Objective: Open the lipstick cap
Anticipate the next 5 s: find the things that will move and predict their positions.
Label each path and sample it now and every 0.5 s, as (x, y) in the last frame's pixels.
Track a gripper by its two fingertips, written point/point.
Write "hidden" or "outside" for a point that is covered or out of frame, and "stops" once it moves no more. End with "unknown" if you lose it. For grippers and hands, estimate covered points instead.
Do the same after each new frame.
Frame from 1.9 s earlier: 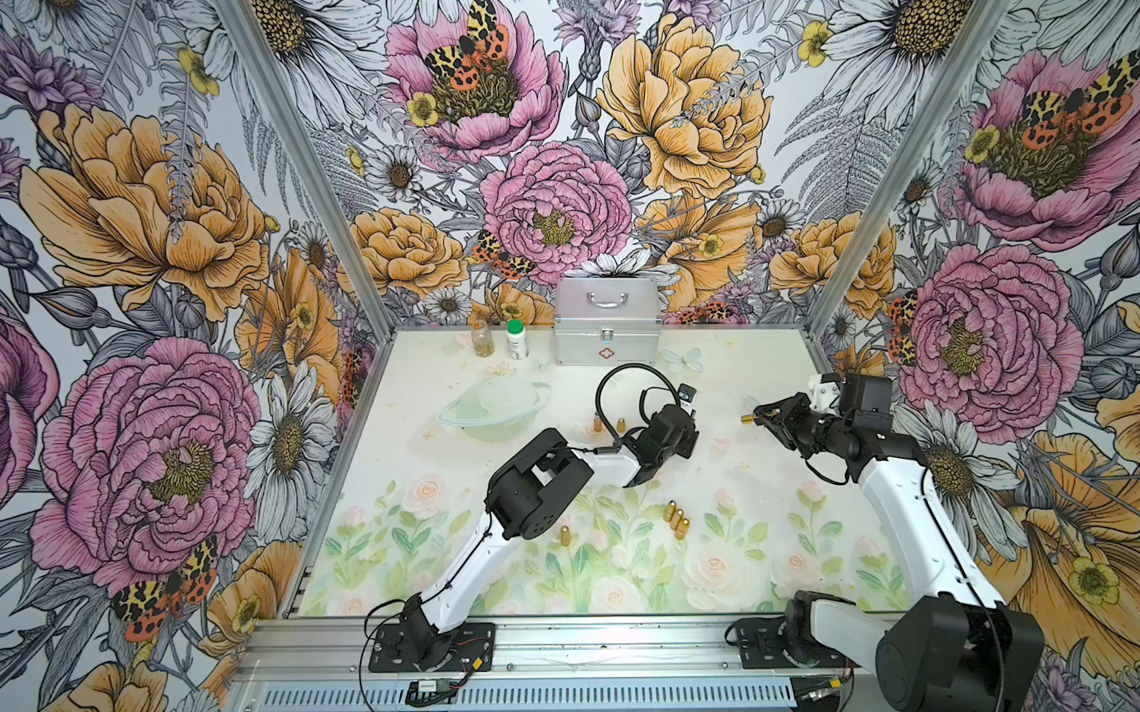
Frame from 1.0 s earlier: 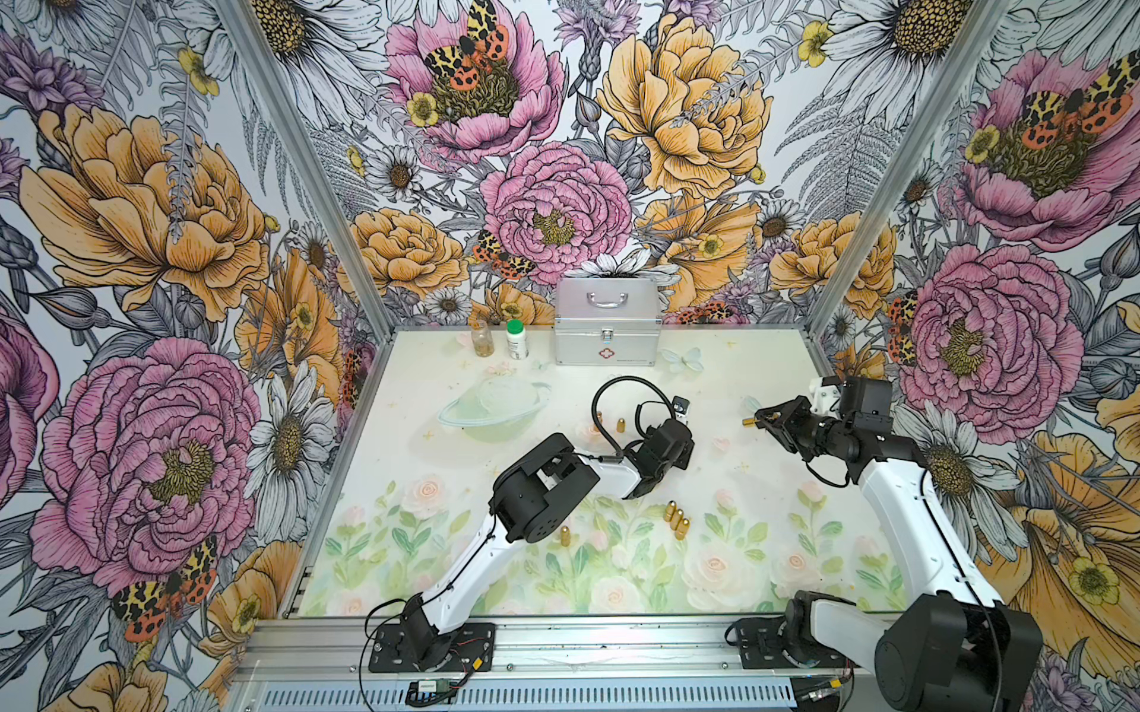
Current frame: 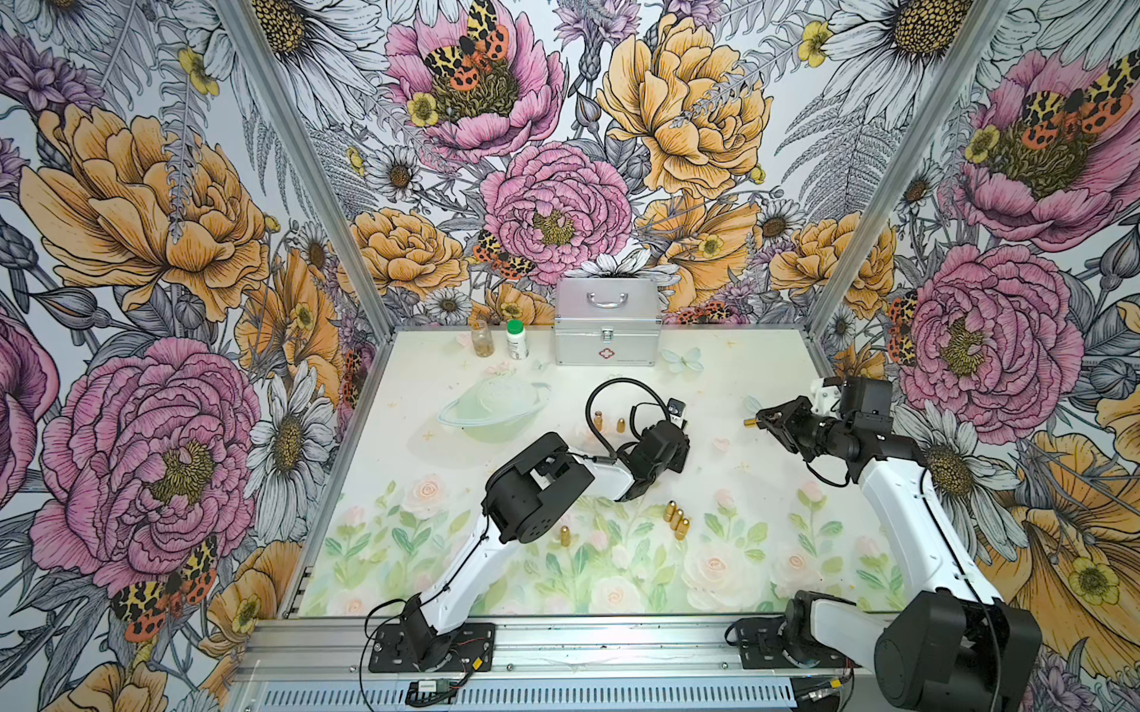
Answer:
bronze lipstick tube: (753, 422) (753, 422) (755, 422) (755, 422) (746, 420) (720, 424) (700, 433) (700, 434) (698, 436) (686, 426) (668, 410)
robot's left gripper: (670, 430)/(687, 437) (676, 425)/(688, 431) (675, 429)/(686, 433) (676, 428)/(685, 432) (661, 427)/(671, 432) (615, 453)/(625, 458) (605, 474)/(614, 479) (596, 487)/(604, 493) (595, 483)/(610, 495) (601, 454)/(622, 469) (607, 424)/(629, 436)
robot's right gripper: (760, 414)/(765, 422) (761, 414)/(766, 422) (763, 414)/(768, 421) (762, 414)/(767, 421) (751, 410)/(756, 418) (725, 415)/(730, 421) (706, 423)/(711, 430) (704, 425)/(709, 431) (703, 425)/(708, 432) (688, 424)/(693, 430) (673, 407)/(676, 414)

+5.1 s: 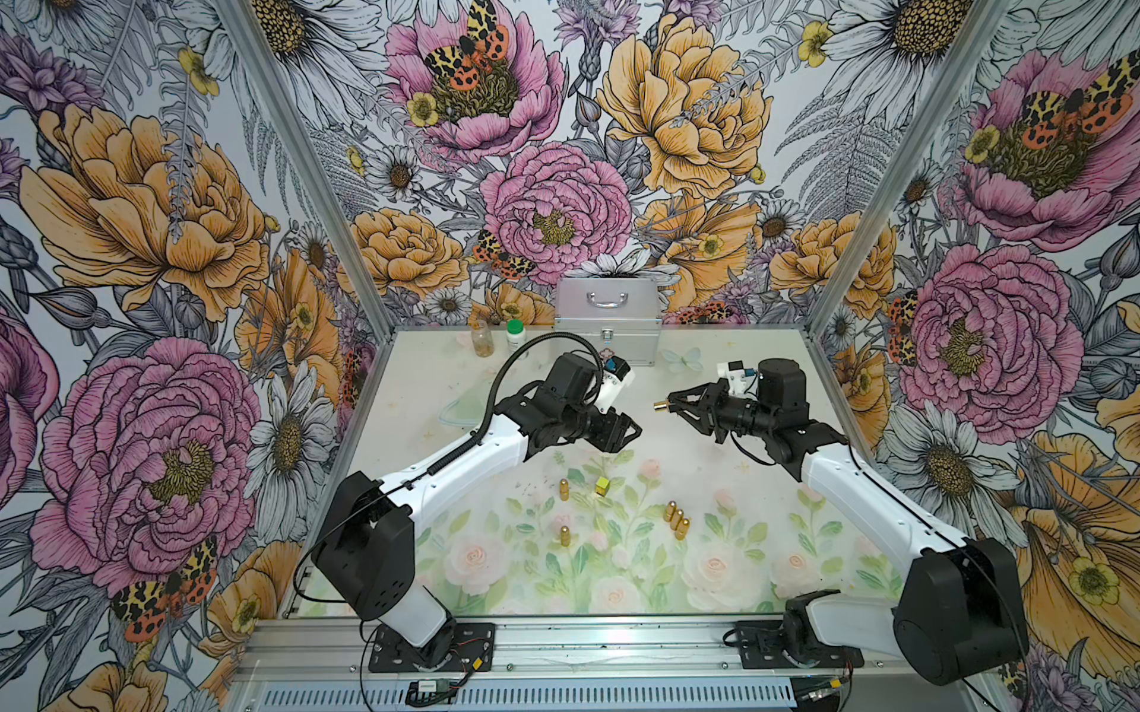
bronze lipstick tube: (663, 406) (656, 398) (654, 395) (654, 395) (654, 393) (635, 391) (600, 385) hidden hidden (540, 450) (541, 450)
robot's left gripper: (618, 419)/(640, 432) (641, 404)/(658, 420) (654, 392)/(667, 407) (660, 391)/(670, 402) (663, 395)/(669, 402) (658, 395)/(664, 401) (595, 388)/(604, 390) (537, 428)/(547, 427) (530, 447)/(540, 448) (533, 454)/(543, 456) (531, 445)/(553, 450)
robot's right gripper: (669, 397)/(671, 405) (662, 392)/(663, 400) (659, 388)/(660, 396) (659, 388)/(659, 397) (660, 387)/(660, 396) (660, 385)/(659, 397) (659, 380)/(665, 405) (638, 415)/(666, 437) (645, 427)/(679, 443) stops

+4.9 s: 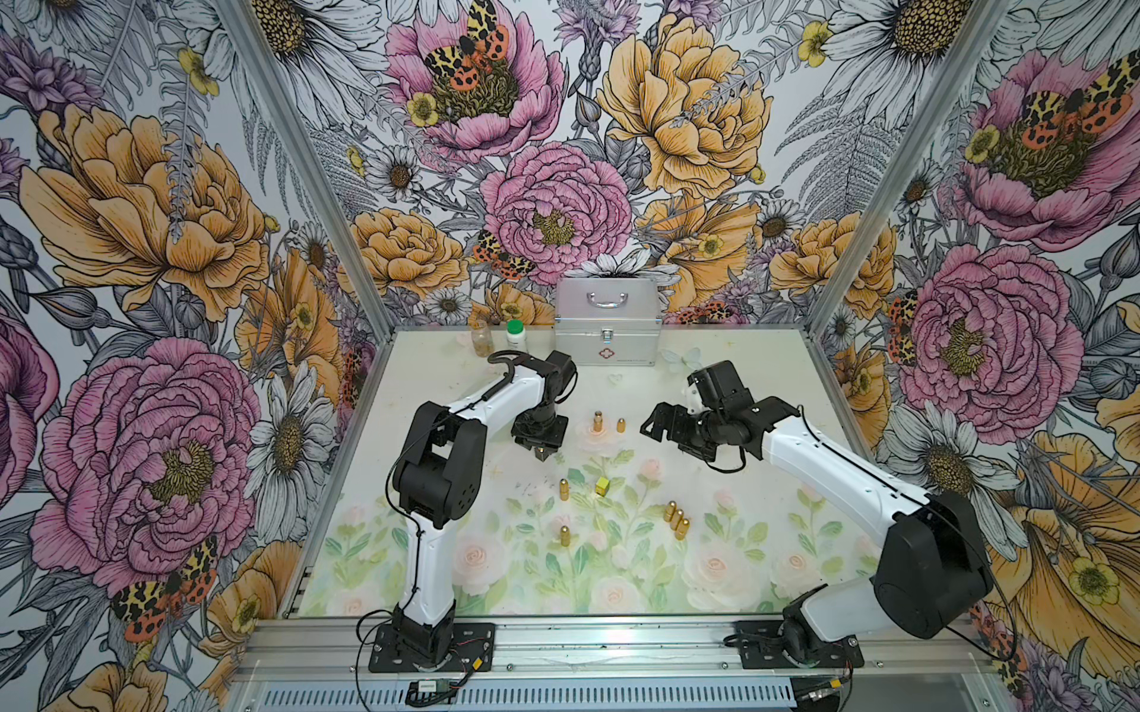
gold lipstick body: (565, 491) (565, 491) (565, 491) hidden hidden hidden hidden hidden (610, 438) (597, 445) (599, 444)
gold lipstick cap: (563, 484) (563, 484) hidden hidden hidden hidden hidden hidden (612, 431) stops
robot's left gripper: (532, 448)/(551, 453) (525, 428)/(554, 432) (487, 472)/(519, 466) (480, 476)/(512, 466) (479, 476)/(511, 465) (478, 475)/(510, 464) (491, 463)/(524, 458) (554, 446)/(583, 459) (592, 449)/(607, 464) (611, 443)/(619, 452) (606, 445)/(613, 453)
robot's right gripper: (641, 430)/(677, 445) (607, 438)/(646, 440) (557, 481)/(587, 474) (552, 485)/(573, 481) (556, 491)/(570, 488) (558, 490)/(567, 487) (565, 458)/(574, 456) (599, 437)/(608, 436) (618, 422)/(627, 423) (599, 442)/(607, 443) (605, 436)/(612, 437)

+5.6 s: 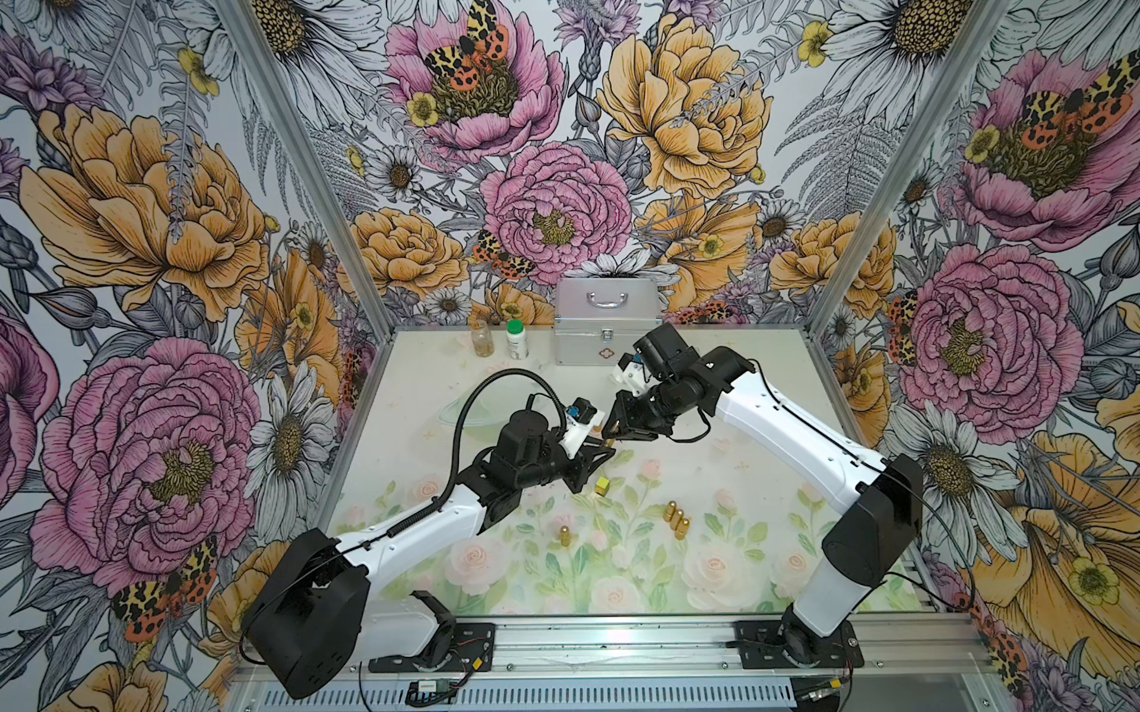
gold lipstick cap: (606, 434) (607, 433) (607, 433) (609, 430) (618, 422) (639, 411) hidden hidden hidden hidden (645, 440)
robot's left gripper: (608, 446)/(614, 452) (607, 449)/(612, 454) (606, 451)/(611, 456) (603, 446)/(609, 452) (604, 437)/(610, 443) (585, 455)/(590, 461) stops
robot's right gripper: (603, 435)/(613, 437) (604, 431)/(616, 432) (607, 430)/(614, 431) (607, 426)/(614, 427) (610, 417)/(617, 418) (630, 397)/(637, 399) (653, 432)/(660, 433) (645, 435)/(652, 435) (641, 439)/(648, 439) (639, 439)/(652, 438) (634, 427)/(653, 428)

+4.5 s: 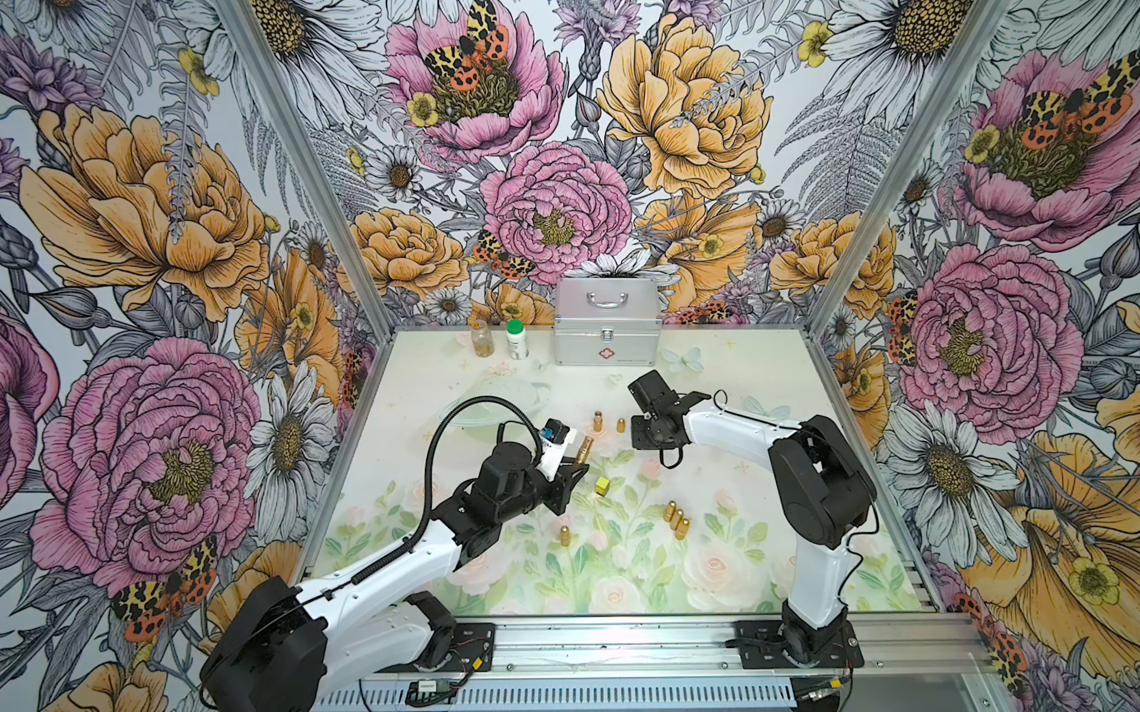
robot's left gripper: (581, 463)/(587, 468) (585, 456)/(591, 461) (591, 451)/(597, 456) (594, 451)/(600, 457) (597, 444)/(603, 451) (597, 444)/(603, 450) (577, 436)/(608, 462) (548, 445)/(590, 463) (540, 448)/(583, 462) stops
robot's right gripper: (639, 438)/(653, 438) (633, 428)/(652, 429) (597, 436)/(616, 436) (592, 436)/(609, 438) (589, 438)/(600, 439) (591, 437)/(598, 438) (612, 422)/(619, 422) (620, 439)/(628, 439) stops

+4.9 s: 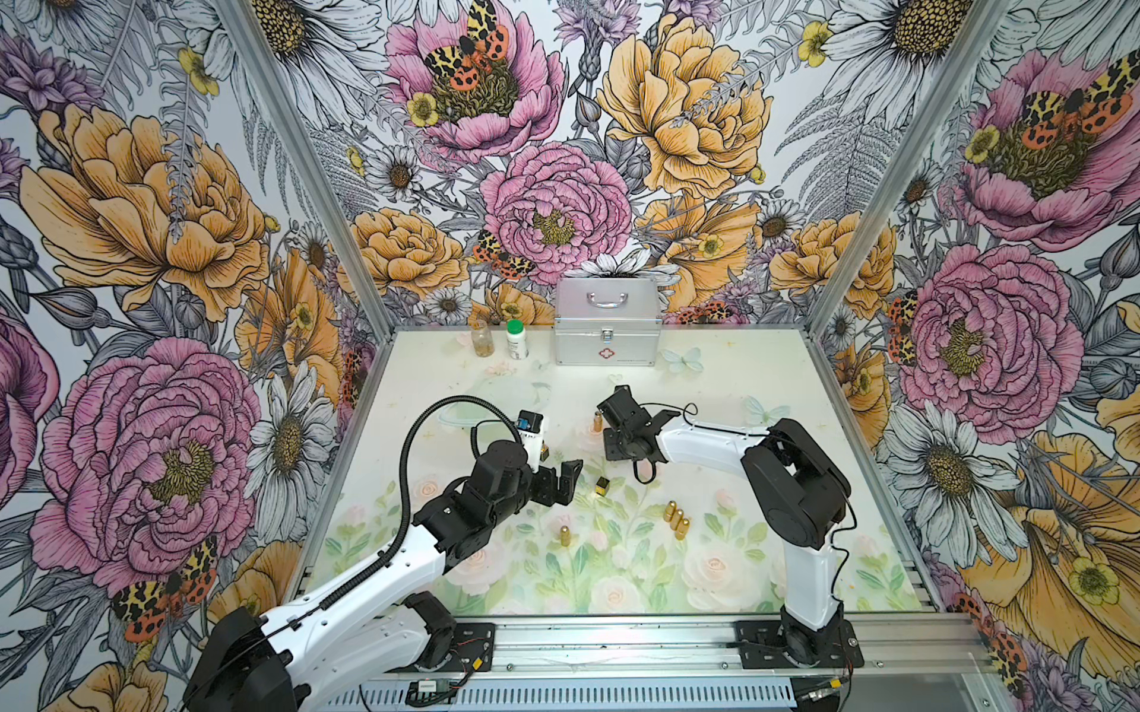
capped gold lipstick: (670, 511) (670, 511) (670, 511) (670, 511) (670, 511) (670, 511) (670, 511) (670, 511) (670, 511) (664, 508) (653, 485)
robot's left gripper: (537, 451)/(581, 464) (537, 450)/(580, 463) (539, 453)/(583, 468) (567, 472)/(607, 499) (568, 474)/(609, 501) (568, 473)/(608, 501) (568, 474)/(608, 502) (568, 474)/(608, 502) (568, 474)/(608, 502) (567, 474)/(608, 501) (577, 468)/(614, 497)
robot's right gripper: (616, 443)/(624, 442) (613, 444)/(626, 443) (619, 425)/(639, 423) (659, 474)/(681, 470) (661, 499)/(679, 494) (661, 504)/(674, 499) (666, 507)/(677, 503) (666, 507)/(676, 503) (666, 508)/(675, 504) (665, 505)/(673, 501) (649, 474)/(657, 472)

